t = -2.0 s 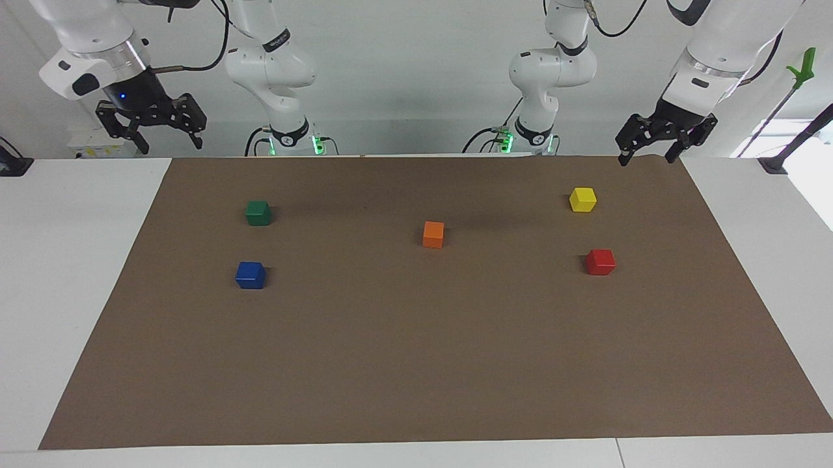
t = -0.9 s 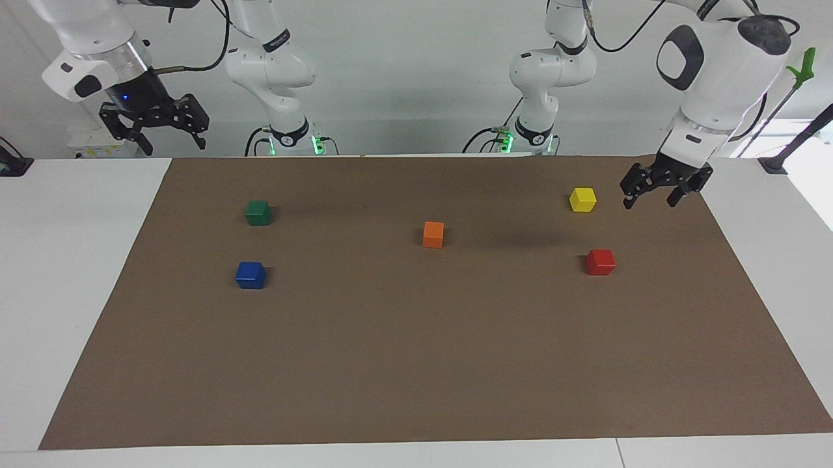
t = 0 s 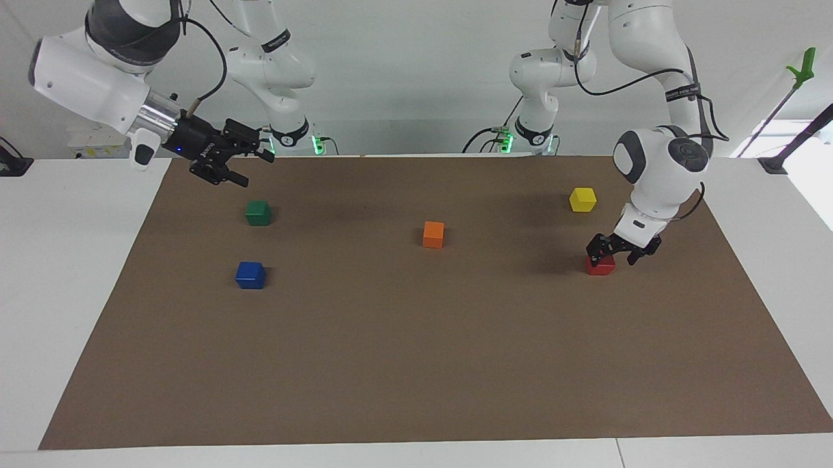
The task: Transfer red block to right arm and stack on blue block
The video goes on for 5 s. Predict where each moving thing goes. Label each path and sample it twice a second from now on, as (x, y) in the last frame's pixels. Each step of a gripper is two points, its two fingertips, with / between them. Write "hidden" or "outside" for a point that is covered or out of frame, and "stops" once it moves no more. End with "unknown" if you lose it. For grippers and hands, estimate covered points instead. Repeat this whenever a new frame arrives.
red block: (600, 263) (600, 263) (600, 263) (573, 236) (499, 124) (458, 115) (448, 115) (441, 118) (441, 123) stops
robot's left gripper: (596, 265)/(630, 263) (587, 264)/(621, 262) (589, 265)/(609, 264) (561, 239)/(579, 232) (497, 132)/(508, 121) (442, 120)/(445, 106) (448, 126)/(445, 110) (441, 133)/(434, 116) (442, 136)/(435, 119) stops
robot's right gripper: (248, 182)/(273, 160) (290, 187)/(294, 156) (335, 175)/(323, 142) (376, 164)/(353, 138) (399, 158)/(372, 136) (417, 153)/(388, 137) (427, 150)/(397, 135) (447, 145)/(417, 129) (459, 132)/(428, 118) (458, 124)/(440, 116) (459, 123)/(442, 115)

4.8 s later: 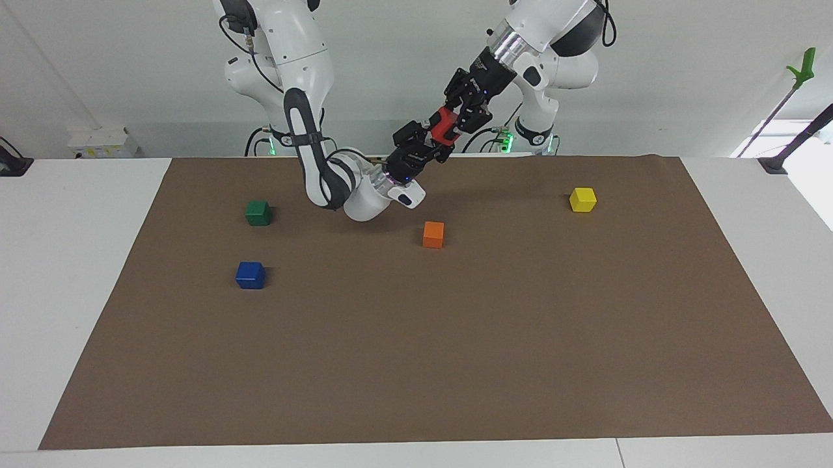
red block: (444, 126) (445, 126) (433, 126) (394, 115) (347, 113) (302, 141) (266, 185) (254, 229) (247, 257) (246, 268) (241, 268)
robot's left gripper: (445, 139)/(437, 122) (462, 137)/(446, 109) (566, 156)/(547, 133) (627, 158)/(632, 141) (625, 146)/(656, 134) (604, 144)/(643, 136) (609, 149)/(650, 144) (602, 157)/(643, 152) (603, 151)/(645, 147) stops
robot's right gripper: (458, 123)/(441, 115) (460, 124)/(442, 115) (451, 126)/(435, 116) (406, 118)/(396, 105) (353, 109)/(359, 91) (295, 148)/(313, 138) (253, 185)/(278, 182) (249, 234)/(272, 231) (233, 261)/(256, 260) (238, 270)/(259, 269) (234, 269)/(255, 269)

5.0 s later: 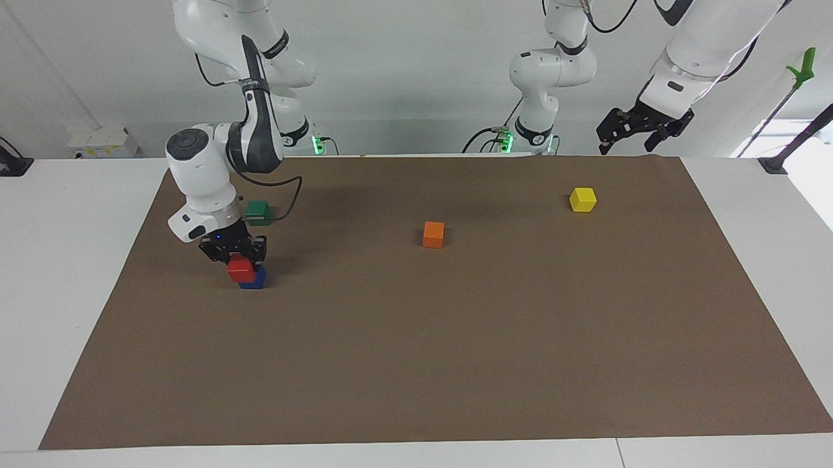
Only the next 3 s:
robot's left gripper: (604, 151)/(647, 147) (607, 159)/(649, 156) (606, 158)/(649, 155) (609, 166)/(652, 162) stops
robot's right gripper: (234, 269)/(255, 269) (234, 269)/(258, 269) (226, 267)/(263, 267) (203, 247)/(246, 245) (183, 178)/(230, 176) (175, 159)/(223, 158) (162, 166)/(212, 164)

